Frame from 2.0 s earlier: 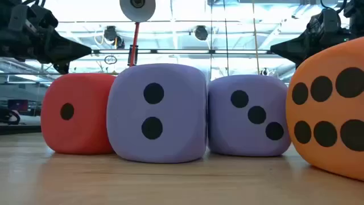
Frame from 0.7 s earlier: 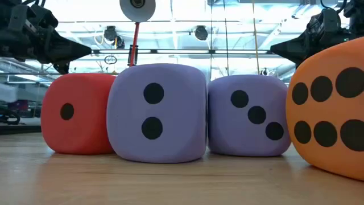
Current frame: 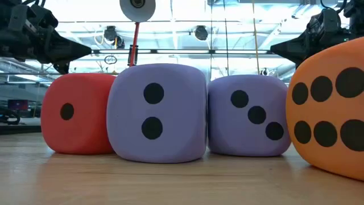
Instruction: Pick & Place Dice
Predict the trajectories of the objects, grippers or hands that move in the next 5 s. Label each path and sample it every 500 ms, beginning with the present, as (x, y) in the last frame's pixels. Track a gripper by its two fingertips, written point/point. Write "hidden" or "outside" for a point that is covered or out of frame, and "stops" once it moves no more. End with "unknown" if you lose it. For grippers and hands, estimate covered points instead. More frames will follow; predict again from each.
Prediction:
robot's left gripper: (90, 51)/(89, 50) (90, 51)/(89, 50) (90, 51)/(89, 50) (90, 51)/(89, 50) (90, 45)/(90, 44) (94, 44)/(93, 43) (94, 41)/(93, 40) (94, 44)/(94, 43) (93, 54)/(93, 54) stops
robot's right gripper: (273, 46)/(273, 46) (273, 46)/(273, 46) (273, 46)/(273, 46) (273, 46)/(273, 46) (274, 45)/(274, 45) (277, 29)/(277, 29) (261, 10)/(261, 12) outside outside/(271, 8) outside outside/(300, 49)

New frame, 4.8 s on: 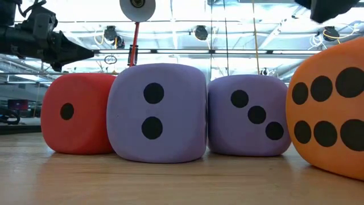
orange foam die: (338, 108) (338, 108) (344, 107) (353, 106) (354, 108) (355, 109) (354, 108) (356, 108) (358, 109) stops
robot's left gripper: (93, 54)/(93, 53) (93, 57)/(93, 57) (93, 57)/(93, 57) (93, 57)/(93, 57) (93, 57)/(93, 57) (93, 58)/(93, 58) (93, 60)/(93, 59) (93, 60)/(93, 59) (93, 60)/(93, 59) (93, 61)/(93, 61) (92, 63)/(92, 63)
robot's right gripper: outside/(305, 22) outside/(309, 72) outside/(319, 101) outside/(339, 79) outside/(334, 73) outside/(334, 37) outside/(351, 27) outside/(336, 63) outside/(335, 54) outside/(311, 45) outside/(306, 47)

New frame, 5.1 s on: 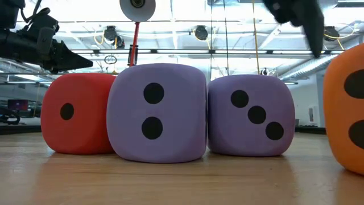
orange foam die: (358, 109) (363, 95) (333, 110) (332, 110) (330, 110) (333, 110) (334, 110) (334, 111) (332, 112) (331, 114) (330, 114)
robot's right gripper: outside/(307, 58) outside/(308, 96) (353, 48)/(278, 83) (328, 10)/(269, 58) outside/(290, 65) outside/(297, 89) outside/(323, 140) outside/(324, 156) (334, 99)/(305, 109) (330, 54)/(301, 75) (349, 38)/(293, 75)

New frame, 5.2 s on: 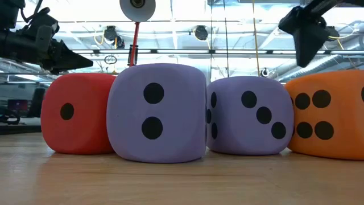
orange foam die: (330, 114) (328, 112) (321, 104) (320, 102) (307, 103) (284, 105) (260, 108) (261, 109) (259, 110) (252, 112) (249, 112)
red foam die: (81, 113) (81, 113) (67, 113) (57, 113) stops
purple foam die: (157, 113) (157, 113) (138, 113) (125, 113) (125, 113) (125, 113) (125, 113) (125, 113) (125, 113) (124, 113) (119, 112)
purple foam die: (249, 116) (249, 116) (230, 115) (220, 115) stops
robot's right gripper: (359, 37)/(292, 70) outside/(294, 99) outside/(305, 147) (363, 158)/(298, 135) (314, 90)/(276, 82) (274, 49)/(251, 50) (283, 78)/(256, 76) (283, 100)/(253, 90) (261, 74)/(230, 71) (265, 96)/(230, 101) (261, 101)/(221, 102)

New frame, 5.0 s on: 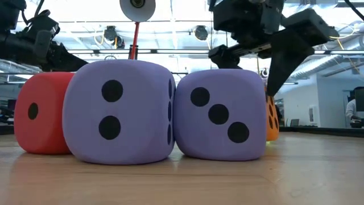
orange foam die: (249, 112) (279, 116) (307, 116) (303, 113) (291, 107) (288, 106) (300, 112) (312, 117) stops
purple foam die: (119, 112) (118, 112) (118, 112) (117, 112) (94, 111) (63, 109) stops
purple foam die: (220, 115) (221, 114) (221, 114) (220, 114) (206, 113) (188, 112) stops
robot's right gripper: (261, 101)/(221, 102) (316, 101)/(263, 102) (303, 56)/(256, 71) (296, 78)/(260, 92) (314, 168)/(269, 148) (311, 145)/(274, 131) (284, 72)/(260, 69) (298, 66)/(284, 64) (318, 51)/(284, 65) (312, 89)/(283, 93) (321, 80)/(287, 94)

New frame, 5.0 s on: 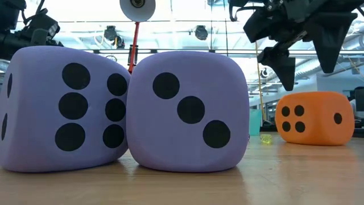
orange foam die: (315, 118) (318, 118) (287, 92) (253, 64) (224, 54) hidden hidden hidden hidden hidden hidden
robot's left gripper: (92, 66)/(91, 66) (92, 66)/(91, 66) (92, 66)/(91, 65) (92, 65)/(92, 65) (92, 63)/(92, 63) (92, 65)/(92, 65) (98, 51)/(98, 51) (144, 49)/(144, 49) (187, 51)/(188, 51) (204, 66)/(204, 66) (201, 77)/(201, 77)
robot's right gripper: (321, 80)/(288, 94) (327, 98)/(291, 108) (340, 134)/(302, 135) (288, 73)/(269, 83) (219, 56)/(223, 57) (217, 86)/(220, 89) (214, 92)/(217, 91) (209, 88)/(210, 88) (204, 85)/(205, 85) stops

